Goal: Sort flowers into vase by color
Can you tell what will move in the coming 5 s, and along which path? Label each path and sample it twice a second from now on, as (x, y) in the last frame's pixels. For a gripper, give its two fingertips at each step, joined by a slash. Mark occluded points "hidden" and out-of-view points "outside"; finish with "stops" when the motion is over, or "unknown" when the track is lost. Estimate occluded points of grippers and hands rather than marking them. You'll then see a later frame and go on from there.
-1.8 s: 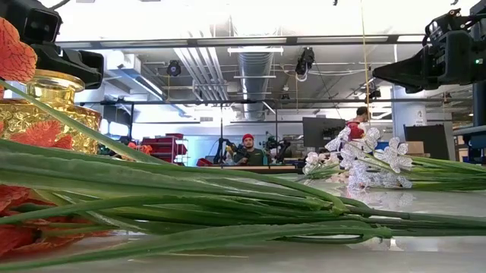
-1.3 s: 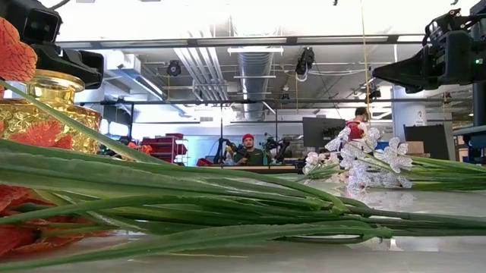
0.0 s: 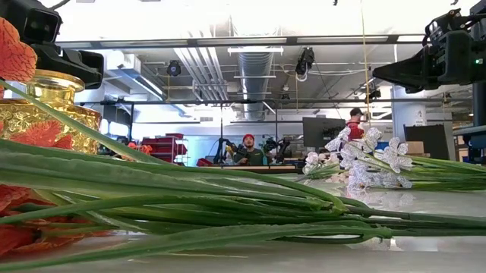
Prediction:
orange-red flower bunch: (118, 157) (118, 157) (118, 157) (118, 157) (118, 157) (118, 157) (118, 157) (118, 157) (118, 157) (118, 157) (151, 117)
robot's left gripper: (97, 82)/(97, 82) (97, 82)/(97, 82) (99, 78)/(99, 78) outside (128, 12)/(128, 12) (121, 89)/(121, 89) (86, 121)/(87, 120) (33, 147)/(40, 142) (14, 164)/(27, 163) (7, 185)/(16, 191) (9, 183)/(9, 183)
robot's right gripper: (378, 94)/(377, 95) (378, 94)/(377, 95) (378, 94)/(377, 95) (377, 85)/(376, 87) (377, 77)/(376, 81) (382, 39)/(380, 44) (372, 69)/(372, 72) (363, 62)/(362, 66) (364, 57)/(362, 69) stops

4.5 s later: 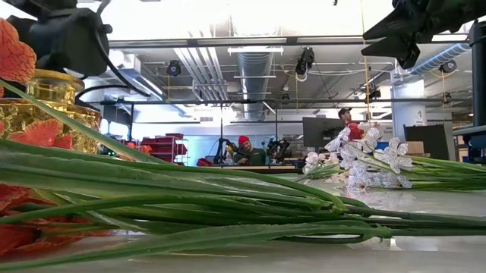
orange-red flower bunch: (118, 157) (151, 117) (184, 78) (209, 26) (178, 91) (148, 153) (143, 155) (139, 154) (135, 153) (173, 59) (64, 5)
robot's left gripper: (7, 185)/(16, 191) (9, 183)/(9, 183) (74, 116)/(74, 116) outside (124, 104)/(124, 104) (49, 152)/(49, 151) (38, 164)/(48, 165) (49, 179)/(59, 185) (60, 180)/(60, 180) (142, 74)/(142, 74) outside
robot's right gripper: (364, 56)/(362, 68) (364, 57)/(362, 69) (364, 57)/(363, 69) (366, 72)/(365, 83) (365, 70)/(364, 81) (365, 70)/(364, 81) (365, 70)/(364, 81) (365, 70)/(364, 81) (365, 70)/(364, 81) (366, 73)/(365, 83) (365, 85)/(364, 95)

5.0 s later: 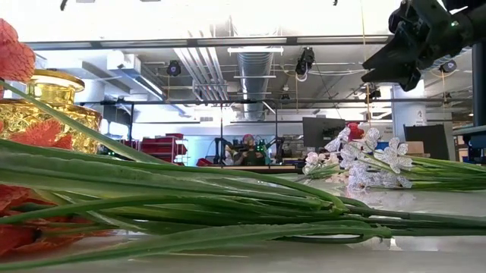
orange-red flower bunch: (64, 5) (49, 26) (54, 47) (58, 44) (70, 37) (83, 33) (90, 34) stops
robot's left gripper: outside outside outside outside outside (79, 1)/outside (60, 7)/outside outside outside outside outside
robot's right gripper: (365, 85)/(364, 95) (363, 81)/(362, 91) (363, 81)/(362, 91) (363, 80)/(362, 91) (362, 79)/(362, 90) (362, 78)/(361, 90) (362, 78)/(362, 90) (364, 75)/(363, 90) (364, 81)/(364, 97) (380, 93)/(380, 106) (383, 88)/(382, 102)

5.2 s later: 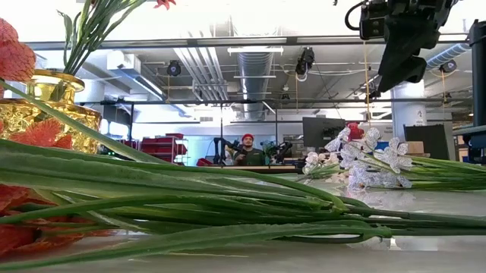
white lacy flower bunch: (402, 163) (402, 163) (402, 163) (402, 163) (403, 164) (404, 165) (399, 161) (367, 117) (313, 31) (327, 23) (343, 30)
robot's right gripper: (383, 88)/(382, 102) (381, 98)/(383, 111) (383, 119)/(386, 129) (419, 122)/(424, 134) (450, 156)/(452, 164) (469, 221)/(463, 214) (450, 213)/(450, 212) (416, 173)/(416, 174) (292, 21)/(292, 22) (328, 21)/(328, 21) (351, 44)/(352, 44)

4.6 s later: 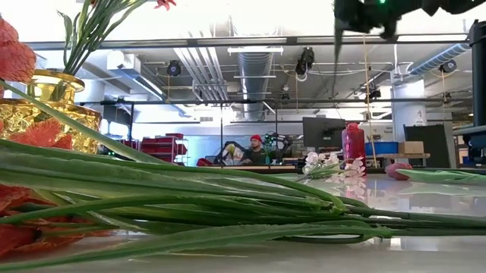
white lacy flower bunch: (339, 24) (345, 32) (348, 41) (347, 55) (350, 71) (351, 82) stops
robot's right gripper: (340, 30)/(340, 30) (352, 47)/(353, 47) (346, 59)/(347, 59) (344, 67)/(350, 68) (347, 75)/(361, 76) (350, 83)/(371, 86) (350, 93)/(370, 102) (346, 93)/(364, 105) (346, 93)/(364, 105) (347, 96)/(364, 107) (349, 105)/(367, 116)

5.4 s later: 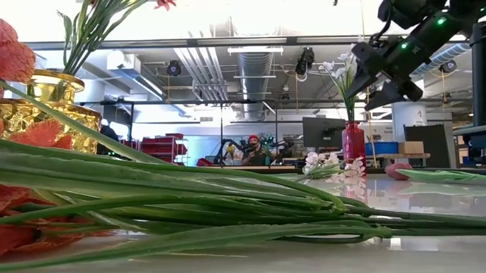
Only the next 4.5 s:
pale blue tulip: hidden hidden (109, 55) (108, 38) (93, 19) hidden hidden hidden hidden (179, 8)
robot's left gripper: outside (33, 125)/(33, 125) (83, 59)/(83, 59) (101, 41)/(101, 41) (109, 11)/(109, 11) outside outside outside outside outside
robot's right gripper: (349, 105)/(367, 115) (347, 100)/(362, 113) (343, 91)/(356, 106) (339, 87)/(351, 103) (331, 66)/(336, 85) (312, 15)/(311, 40) (295, 2)/(294, 27) outside/(298, 19) outside outside

